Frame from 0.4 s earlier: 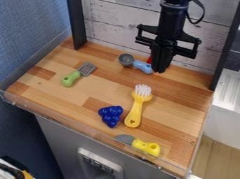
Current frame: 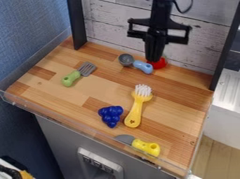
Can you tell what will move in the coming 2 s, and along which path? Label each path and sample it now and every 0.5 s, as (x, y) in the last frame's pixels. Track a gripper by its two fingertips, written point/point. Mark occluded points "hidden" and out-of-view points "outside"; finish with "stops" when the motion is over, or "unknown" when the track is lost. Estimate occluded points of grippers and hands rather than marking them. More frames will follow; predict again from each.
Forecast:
black robot gripper: (150, 61)/(155, 62) (136, 51)/(142, 51) (133, 58)/(145, 56) (130, 64)/(147, 62) (127, 71)/(150, 68)

